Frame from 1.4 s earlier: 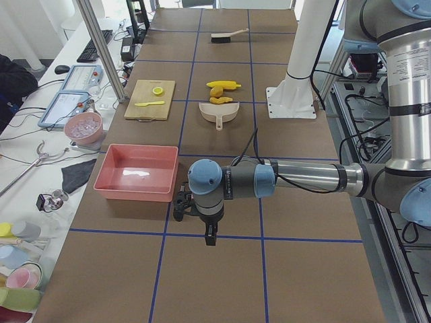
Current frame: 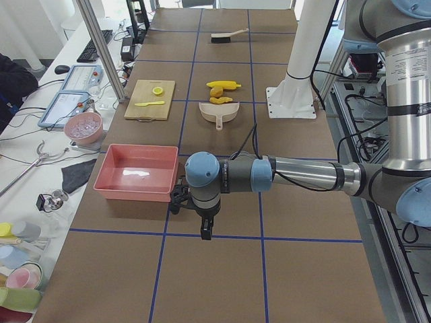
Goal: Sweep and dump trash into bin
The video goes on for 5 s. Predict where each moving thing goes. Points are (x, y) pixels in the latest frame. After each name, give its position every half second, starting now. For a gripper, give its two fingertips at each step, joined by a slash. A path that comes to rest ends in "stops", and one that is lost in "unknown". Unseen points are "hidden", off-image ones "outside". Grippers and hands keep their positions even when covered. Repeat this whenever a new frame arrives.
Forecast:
hand brush with black bristles: (226, 36) (226, 36) (226, 36) (226, 36) (226, 36) (226, 36) (226, 36) (226, 36) (225, 38) (223, 41) (225, 51)
robot's left gripper: (208, 234)/(211, 209) (189, 204)/(198, 183) (173, 152)/(188, 138) (177, 122)/(194, 113) (186, 104)/(203, 99) (189, 98)/(208, 97) (198, 95)/(216, 95) (201, 105)/(219, 106) (201, 114)/(218, 114) (209, 114)/(225, 113) (210, 117)/(226, 116)
robot's right gripper: outside (232, 3)/outside (235, 10)/(235, 4) (236, 22)/(236, 16) (237, 31)/(237, 25) (240, 34)/(239, 29) (242, 37)/(241, 32) (243, 37)/(242, 35) (243, 36)/(243, 35) (240, 38)/(239, 37) (237, 50)/(237, 48)

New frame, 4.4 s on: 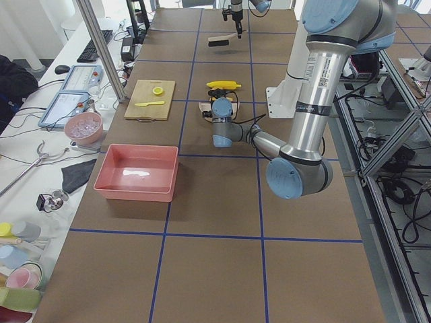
hand brush with black bristles: (223, 40) (225, 50) (226, 60) (228, 70) (228, 76) (228, 81) (227, 84) (227, 87) (226, 91) (226, 93) (226, 95)
yellow corn cob: (224, 85) (224, 85) (224, 85) (224, 85) (224, 86) (223, 88) (222, 91) (220, 95) (220, 100) (219, 102) (218, 104)
brown toy potato: (216, 92) (216, 92) (216, 92) (216, 92) (216, 92) (215, 93) (212, 96) (209, 99) (207, 103) (207, 105) (207, 107)
robot's right gripper: (241, 38)/(240, 36) (237, 49)/(236, 47) (243, 62)/(242, 59) (247, 69)/(246, 67) (246, 75)/(246, 72) (246, 81)/(246, 79) (245, 85)/(246, 82) (245, 87)/(245, 85) (243, 91)/(243, 89) (243, 93)/(243, 91) (244, 95)/(244, 93)

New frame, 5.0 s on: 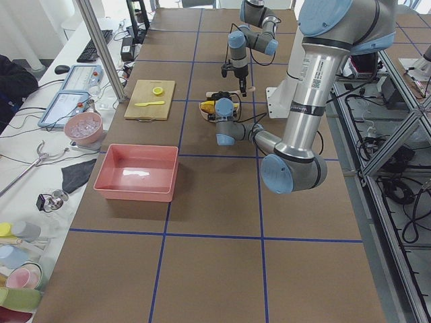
hand brush with black bristles: (226, 95) (225, 90) (223, 84) (220, 70) (217, 51) (216, 39) (218, 38) (219, 38) (220, 39) stops
beige dustpan: (219, 112) (219, 112) (219, 112) (219, 112) (219, 112) (219, 112) (217, 111) (211, 105) (198, 98) (185, 92) (160, 98)
yellow corn cob: (218, 104) (218, 104) (218, 104) (218, 104) (218, 104) (218, 104) (217, 103) (210, 98) (198, 90) (184, 84) (156, 95)
brown toy potato: (207, 107) (207, 107) (207, 108) (207, 108) (207, 108) (207, 108) (207, 107) (202, 103) (191, 96) (180, 92) (159, 105)
toy ginger root: hidden hidden hidden hidden hidden hidden hidden hidden hidden (190, 91) (169, 96)
robot's left gripper: (214, 118)/(229, 116) (214, 118)/(229, 116) (214, 118)/(229, 116) (214, 118)/(229, 116) (214, 118)/(229, 117) (214, 119)/(229, 117) (217, 118)/(225, 117) (215, 114)/(221, 114) (210, 105)/(216, 105) (190, 101)/(195, 99) (171, 103)/(174, 98)
robot's right gripper: (244, 95)/(244, 93) (244, 93)/(244, 91) (241, 85)/(241, 83) (239, 68)/(239, 66) (234, 48)/(234, 46) (232, 39)/(233, 37) (235, 39)/(235, 37) stops

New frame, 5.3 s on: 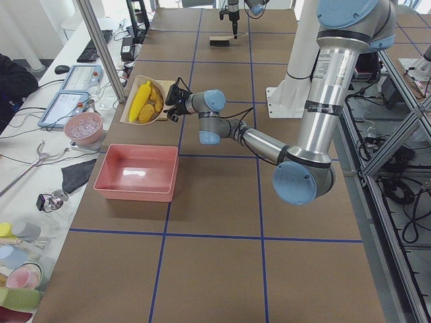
beige dustpan: (145, 102) (147, 118) (149, 129) (150, 129) (152, 129) (157, 111) (162, 93) (168, 77) (185, 79) (201, 82) (208, 97)
yellow corn cob: (139, 102) (141, 120) (142, 138) (139, 160) (137, 181) stops
brown toy potato: (146, 113) (152, 130) (152, 147) (141, 167) (130, 186) stops
toy ginger root: (156, 99) (154, 111) (153, 126) (151, 148) (150, 171) (152, 169) (153, 167) stops
robot's left gripper: (164, 112)/(167, 105) (164, 127)/(164, 120) (172, 127)/(169, 120) (172, 126)/(168, 119) (175, 122)/(171, 115) (174, 111)/(174, 104) (174, 94)/(178, 88) (181, 88)/(187, 84) (188, 91)/(194, 90) (202, 92)/(208, 92) (208, 108)/(214, 108)
robot's right gripper: (237, 38)/(237, 33) (234, 29)/(235, 24) (233, 14)/(234, 9) (233, 4)/outside stops

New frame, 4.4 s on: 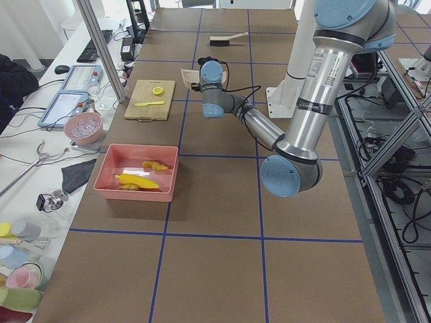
beige dustpan: (201, 80) (207, 95) (213, 107) (214, 109) (217, 109) (220, 106) (221, 108) (220, 110) stops
robot's left gripper: (201, 91)/(208, 91) (208, 106)/(214, 107) (210, 116)/(216, 117) (211, 118)/(217, 119) (213, 118)/(219, 119) (216, 115)/(222, 116) (216, 118)/(222, 118) (215, 119)/(220, 120) (214, 120)/(220, 120) (214, 118)/(220, 119) (208, 115)/(224, 117)

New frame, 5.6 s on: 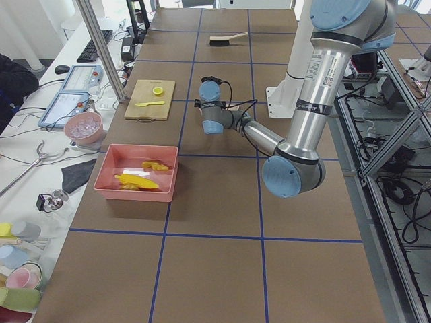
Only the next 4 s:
robot's left gripper: (201, 106)/(218, 108) (170, 108)/(187, 108) (155, 123)/(172, 120) (159, 162)/(177, 151) (172, 198)/(186, 180) (185, 224)/(195, 203) (197, 244)/(201, 220) (198, 246)/(201, 222) (191, 240)/(195, 215)

